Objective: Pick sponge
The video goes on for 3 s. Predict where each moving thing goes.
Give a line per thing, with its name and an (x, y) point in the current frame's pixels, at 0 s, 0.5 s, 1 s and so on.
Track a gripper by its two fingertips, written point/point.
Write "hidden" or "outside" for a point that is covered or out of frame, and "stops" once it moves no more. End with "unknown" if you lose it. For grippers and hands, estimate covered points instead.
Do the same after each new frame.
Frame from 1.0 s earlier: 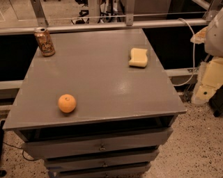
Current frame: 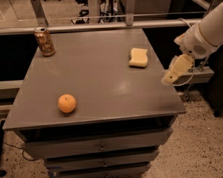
yellow sponge: (139, 57) (139, 57) (139, 57) (139, 57) (139, 57) (139, 54) (135, 50)
robot gripper: (164, 83)/(175, 41) (149, 69)/(166, 37) (140, 60)/(161, 36) (138, 64)/(157, 42) (134, 67)/(149, 50) (135, 65)/(146, 50) (134, 60)/(142, 46)

